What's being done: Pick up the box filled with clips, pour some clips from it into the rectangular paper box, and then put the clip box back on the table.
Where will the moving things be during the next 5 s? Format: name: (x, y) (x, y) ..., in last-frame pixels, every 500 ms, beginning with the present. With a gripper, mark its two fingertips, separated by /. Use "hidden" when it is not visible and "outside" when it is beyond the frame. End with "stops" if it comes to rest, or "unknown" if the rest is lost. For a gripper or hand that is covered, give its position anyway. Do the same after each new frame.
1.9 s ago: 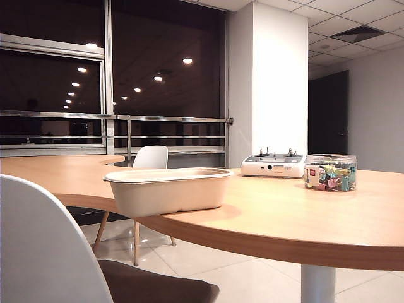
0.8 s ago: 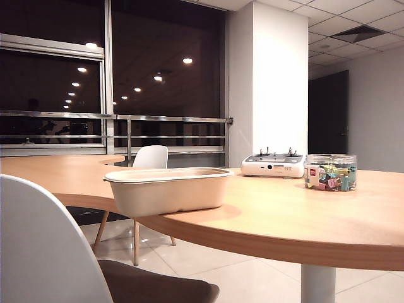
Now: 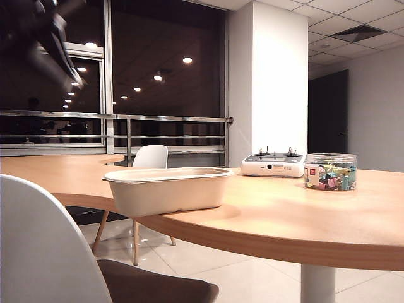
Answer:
beige rectangular paper box: (169, 191) (169, 191) (169, 191) (188, 190) (242, 188) (244, 187) (244, 187) (268, 187) (281, 187) stops
robot's left gripper: (65, 84)/(73, 79) (69, 147)/(109, 125) (91, 180)/(132, 158) (129, 196)/(157, 178) (188, 185)/(209, 170) (178, 124)/(201, 106) (164, 159)/(193, 144) (218, 172)/(248, 152) (202, 94)/(202, 93) (187, 71)/(188, 70) (187, 71)/(188, 70)
robot's right gripper: outside outside outside outside outside outside outside outside (375, 32)/(377, 32) (335, 137)/(357, 142) (337, 160)/(359, 164)

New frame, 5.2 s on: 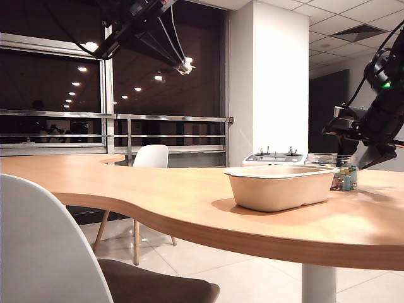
clear plastic jar of colorful clips: (331, 172) (332, 168) (331, 142) (302, 116) (299, 129) (301, 125) (298, 126) (297, 126) (296, 126) (293, 126) (286, 127)
robot's right gripper: (339, 169)/(358, 173) (349, 171)/(352, 172) (351, 143)/(354, 143) (302, 99)/(304, 99) (304, 107)/(306, 105) (297, 104)/(297, 101) (286, 105)/(286, 102) (283, 101)/(283, 97) (279, 106)/(278, 103) (278, 111)/(278, 108) (285, 100)/(286, 97)

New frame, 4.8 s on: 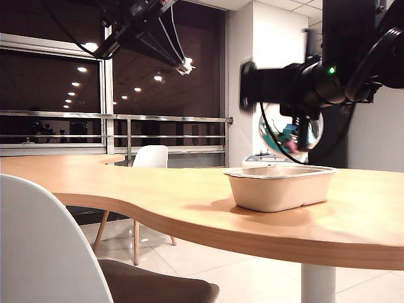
clear plastic jar of colorful clips: (291, 126) (277, 128) (298, 134) (295, 126) (293, 139) (310, 112) (358, 87) (373, 121) (358, 160) (360, 175) (360, 175)
robot's left gripper: (187, 71)/(188, 70) (187, 71)/(188, 70) (188, 70)/(189, 69) (189, 69)/(190, 68) (190, 68)/(192, 67) (190, 68)/(192, 67) (189, 71)/(191, 70) (189, 71)/(190, 70) (189, 71)/(190, 70) (189, 70)/(191, 69) (162, 18)/(163, 17)
robot's right gripper: (281, 105)/(281, 101) (290, 103)/(293, 101) (298, 110)/(299, 107) (279, 106)/(278, 103) (297, 103)/(299, 99) (312, 87)/(315, 86) (375, 76)/(378, 75) (393, 133)/(397, 133) (378, 157)/(382, 157) (371, 153)/(388, 152) (373, 55)/(375, 55)

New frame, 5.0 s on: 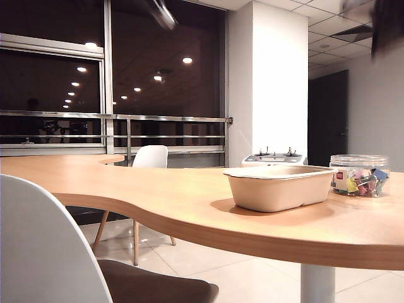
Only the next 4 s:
robot's left gripper: (161, 16)/(162, 15) outside outside outside outside outside outside stops
robot's right gripper: (373, 52)/(375, 52) outside outside outside outside outside outside outside outside

